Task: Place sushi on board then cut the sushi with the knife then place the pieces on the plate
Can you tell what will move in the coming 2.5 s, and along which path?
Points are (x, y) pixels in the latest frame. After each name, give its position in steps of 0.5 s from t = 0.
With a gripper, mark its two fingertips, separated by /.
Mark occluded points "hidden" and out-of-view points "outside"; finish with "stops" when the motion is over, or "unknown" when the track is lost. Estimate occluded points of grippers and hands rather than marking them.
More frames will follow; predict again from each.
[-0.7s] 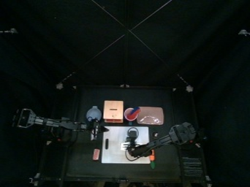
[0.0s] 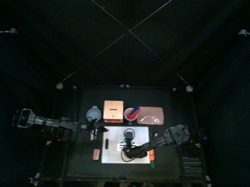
right gripper: (118, 149)/(119, 145) (125, 137)/(124, 133) (131, 124)/(129, 120) (137, 111)/(134, 108) (135, 113)/(132, 109) (134, 114)/(131, 110)

